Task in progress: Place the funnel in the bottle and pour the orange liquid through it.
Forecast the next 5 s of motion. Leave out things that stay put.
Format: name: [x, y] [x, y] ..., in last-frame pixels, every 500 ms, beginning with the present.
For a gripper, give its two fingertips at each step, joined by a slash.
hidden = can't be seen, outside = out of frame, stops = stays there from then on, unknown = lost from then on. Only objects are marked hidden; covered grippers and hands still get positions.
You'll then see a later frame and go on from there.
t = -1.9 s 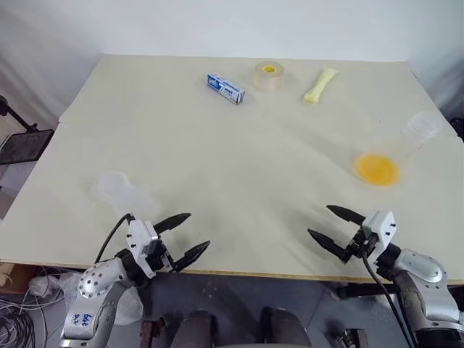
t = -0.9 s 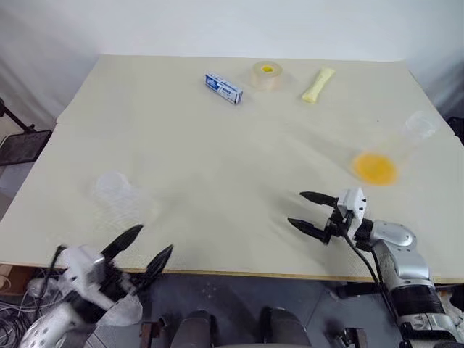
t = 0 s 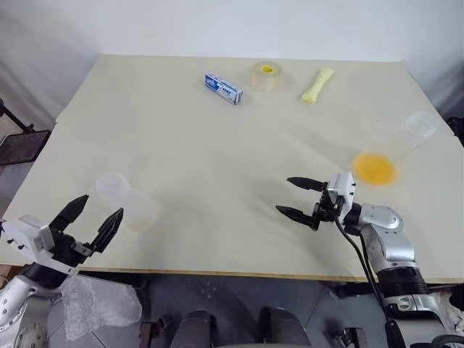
frosted plastic conical bottle: [130, 203] [130, 203] [165, 188] [230, 165] [255, 170] [258, 173] stops
left gripper: [89, 195]/[123, 207] [112, 189]/[132, 198] [154, 170]/[168, 182] [228, 144]/[236, 161] [258, 148]/[264, 167] [252, 144]/[261, 170] [181, 137]/[199, 164] [89, 200]/[123, 212] [44, 207]/[88, 209] [65, 191]/[104, 194] [83, 188]/[99, 191]
right gripper: [286, 179]/[276, 206] [289, 177]/[277, 203] [302, 177]/[288, 205] [318, 184]/[304, 213] [321, 185]/[304, 214] [321, 180]/[303, 209] [320, 176]/[305, 207] [313, 179]/[303, 210] [307, 182]/[301, 212] [306, 186]/[299, 215] [307, 187]/[299, 216]

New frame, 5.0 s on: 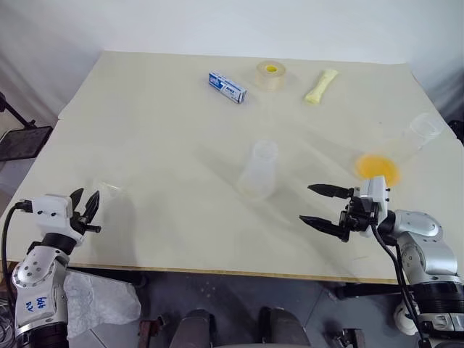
clear plastic funnel: [108, 191] [109, 188] [152, 150] [203, 105] [233, 112] [250, 129] [257, 141] [263, 139] [265, 142] [262, 143] [259, 143]
clear juice carafe: [398, 151] [398, 151] [398, 151] [398, 151] [397, 149] [396, 148] [396, 148] [396, 148] [396, 148] [393, 147] [390, 146]
left gripper: [83, 188]/[99, 191] [92, 185]/[96, 187] [133, 149]/[136, 151] [186, 103]/[189, 105] [219, 105]/[221, 108] [238, 118]/[240, 120] [247, 131]/[248, 133] [257, 125]/[259, 127] [212, 111]/[219, 129] [200, 121]/[208, 146] [199, 137]/[208, 167]
right gripper: [307, 187]/[299, 216] [307, 186]/[298, 215] [310, 178]/[299, 208] [315, 169]/[300, 198] [324, 167]/[305, 197] [330, 169]/[308, 199] [331, 173]/[308, 202] [333, 173]/[309, 202] [365, 176]/[333, 199] [392, 166]/[356, 181] [416, 152]/[378, 159]

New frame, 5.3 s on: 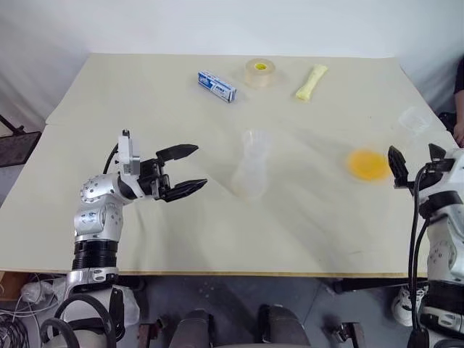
clear juice carafe: [388, 145] [387, 144] [386, 144] [360, 130] [334, 118] [319, 104] [320, 88] [319, 82] [317, 78] [314, 77] [312, 76]
right gripper: [430, 144]/[391, 146] [419, 133]/[381, 133] [410, 125]/[375, 122] [382, 104]/[347, 110] [351, 85]/[318, 100] [300, 82]/[281, 113] [284, 80]/[275, 113] [279, 82]/[275, 115] [276, 84]/[274, 116] [273, 86]/[272, 117] [270, 89]/[270, 117]

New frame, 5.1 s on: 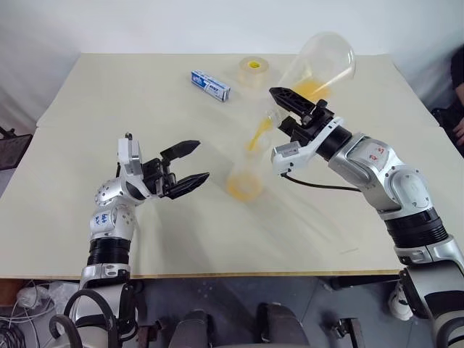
clear juice carafe: [311, 76] [309, 74] [307, 72] [307, 69] [306, 68] [303, 68] [303, 73] [331, 95] [355, 133] [354, 139] [354, 141]
left gripper: [201, 142]/[210, 173] [201, 142]/[210, 173] [201, 142]/[210, 173] [201, 141]/[210, 173] [201, 141]/[210, 173] [201, 140]/[210, 171] [201, 137]/[210, 169] [200, 137]/[210, 167] [196, 140]/[207, 166] [195, 143]/[208, 166] [192, 149]/[205, 170]
right gripper: [269, 89]/[270, 117] [266, 90]/[268, 117] [263, 91]/[267, 117] [263, 91]/[268, 116] [262, 92]/[269, 116] [260, 94]/[268, 117] [261, 96]/[267, 119] [319, 87]/[306, 101] [374, 102]/[345, 104] [381, 105]/[343, 106] [374, 67]/[338, 83]

